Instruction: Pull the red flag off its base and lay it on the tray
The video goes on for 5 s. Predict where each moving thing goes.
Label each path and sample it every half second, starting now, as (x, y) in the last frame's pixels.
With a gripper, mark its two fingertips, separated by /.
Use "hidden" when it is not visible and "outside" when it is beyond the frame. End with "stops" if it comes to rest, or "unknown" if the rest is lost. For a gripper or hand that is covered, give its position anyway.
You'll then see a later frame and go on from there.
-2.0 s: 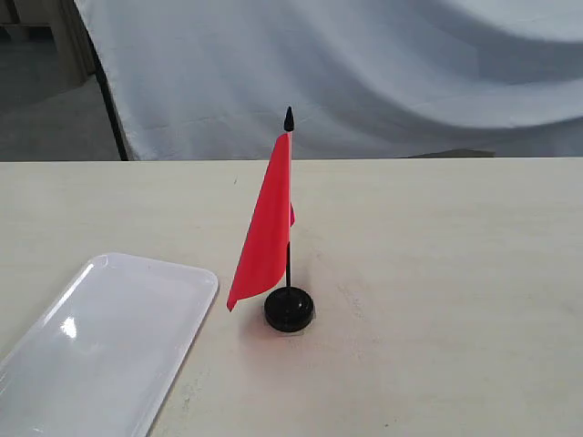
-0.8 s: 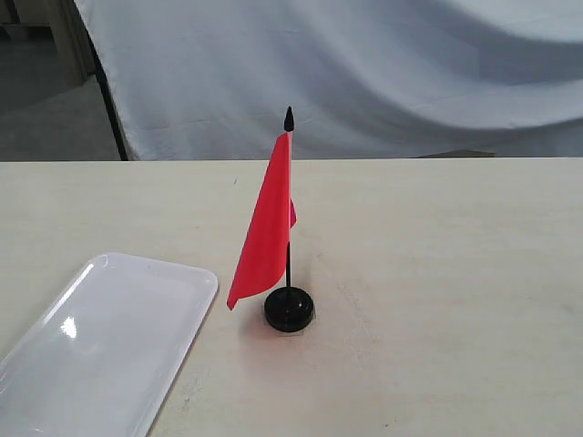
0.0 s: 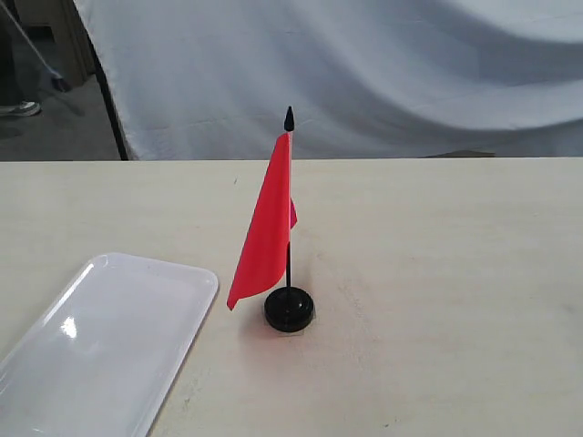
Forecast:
red flag on black pole: (269, 222) (269, 222) (269, 222) (269, 222) (269, 222) (269, 222) (266, 155) (95, 284) (71, 333) (82, 376) (95, 384)
robot's right gripper: outside (504, 167)/(504, 167) (313, 267)/(321, 261) (280, 276)/(333, 229) (267, 262)/(318, 217) (264, 249)/(285, 230) (246, 172)/(250, 170) (161, 237)/(163, 232) (164, 246)/(164, 241) (147, 283)/(145, 278) (148, 285)/(143, 277)

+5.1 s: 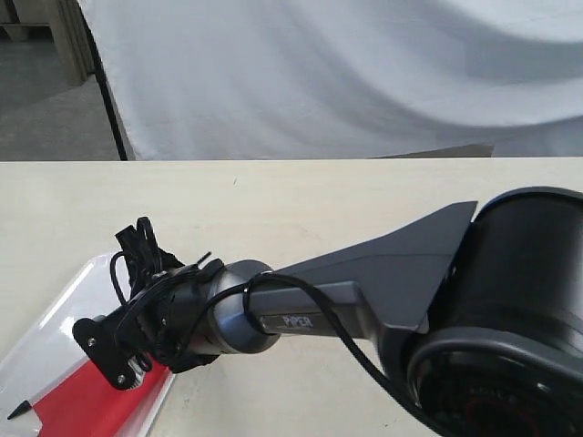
robot's right gripper: (153, 294)/(137, 269) (192, 279)/(176, 234) (357, 243)/(357, 242) (554, 263)/(555, 263) outside outside outside outside outside stops

